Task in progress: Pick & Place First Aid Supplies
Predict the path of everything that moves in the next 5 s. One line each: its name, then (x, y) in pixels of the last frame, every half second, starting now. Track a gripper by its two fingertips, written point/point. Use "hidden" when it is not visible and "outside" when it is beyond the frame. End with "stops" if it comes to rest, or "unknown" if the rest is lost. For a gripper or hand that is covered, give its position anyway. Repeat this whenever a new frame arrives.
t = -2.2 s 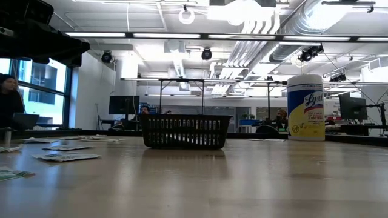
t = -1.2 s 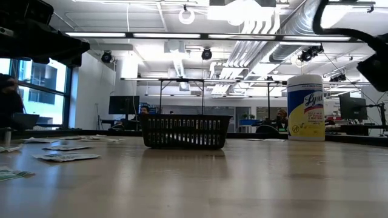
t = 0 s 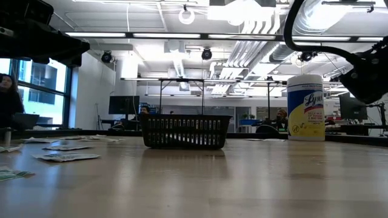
small white sachet: hidden hidden (293, 76) (253, 78) (209, 91) hidden hidden hidden hidden hidden hidden
small white sachet: (253, 140) (253, 140) (253, 140) (253, 140) (253, 140) (253, 140) (253, 140) (253, 140) (253, 141) (253, 142) (260, 143)
robot's right gripper: outside outside (366, 102)/(366, 102) (217, 75)/(217, 75) (202, 87)/(202, 87) (206, 119)/(206, 119) (203, 116)/(208, 118) (240, 105)/(246, 104) (247, 134)/(252, 133) (251, 144)/(255, 143) (268, 150)/(272, 148)

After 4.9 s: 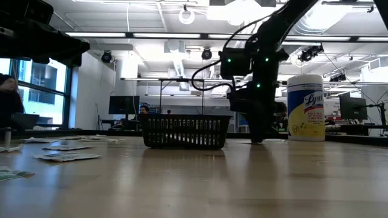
small white sachet: (253, 143) (290, 146) (296, 147) (297, 147) (298, 147) (300, 146) (302, 146) (292, 130) (258, 101) (222, 88) (218, 93)
robot's right gripper: (260, 149)/(264, 147) (295, 148)/(299, 146) (293, 133)/(297, 132) (305, 145)/(317, 146) (301, 147)/(312, 148) (306, 143)/(318, 144) (310, 152)/(318, 152) (317, 148)/(317, 148) (268, 96)/(268, 96) (228, 89)/(228, 89) (226, 105)/(226, 105)

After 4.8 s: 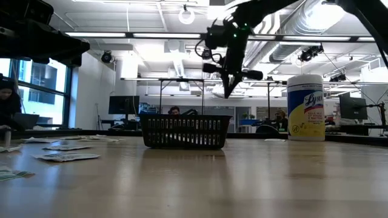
small white sachet: (275, 140) (275, 140) (275, 140) (275, 140) (274, 140) (274, 140) (280, 142) (287, 144) (287, 143) (286, 143) (257, 121)
robot's right gripper: (227, 97)/(227, 97) (213, 117)/(213, 117) (211, 124)/(212, 124) (234, 99)/(240, 100) (261, 119)/(265, 118) (270, 140)/(273, 140) (282, 144)/(283, 144) (263, 139)/(271, 138) (269, 146)/(277, 145) (279, 154)/(280, 154) (250, 125)/(250, 125)

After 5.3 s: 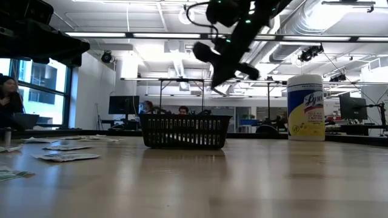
flat white packet: hidden hidden hidden hidden hidden hidden hidden hidden (238, 142) (253, 142) (273, 143)
robot's right gripper: (211, 89)/(211, 89) (196, 109)/(196, 109) (197, 111)/(203, 113) (202, 109)/(211, 111) (195, 101)/(203, 104) (187, 107)/(194, 110) (187, 116)/(195, 119) (189, 126)/(198, 129) (208, 141)/(216, 141) (282, 126)/(287, 120) (284, 123)/(292, 121)

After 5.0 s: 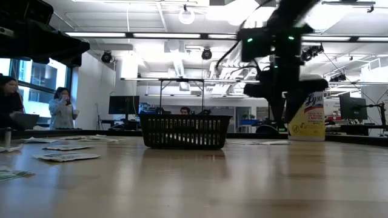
flat white packet: (275, 143) (282, 139) (290, 134) (288, 119) (239, 78) (184, 104) (185, 124) hidden hidden hidden hidden
white packet with brown label: (245, 143) (249, 143) (252, 143) stops
robot's right gripper: (281, 124)/(290, 122) (280, 142)/(288, 143) (285, 145)/(286, 145) (298, 109)/(298, 109) (248, 55)/(248, 55) (193, 91)/(193, 91) (195, 103)/(204, 104) (242, 68)/(250, 69) (254, 118)/(258, 119) (260, 139)/(260, 139) (259, 137)/(259, 137)

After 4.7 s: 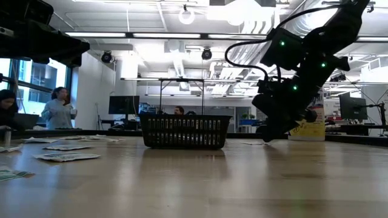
white packet with brown label: (255, 144) (255, 144) (259, 144) (306, 150) (326, 153) (327, 152) (328, 152) (323, 146) (292, 128) (243, 91) (208, 86)
robot's right gripper: (265, 141)/(265, 141) (259, 137)/(259, 137) (269, 147)/(269, 147) (321, 158)/(321, 158) (319, 133)/(320, 134) (336, 149)/(330, 148) (343, 169)/(338, 166) (330, 153)/(330, 153) (289, 112)/(289, 112) (240, 76)/(240, 76) (208, 75)/(208, 75)

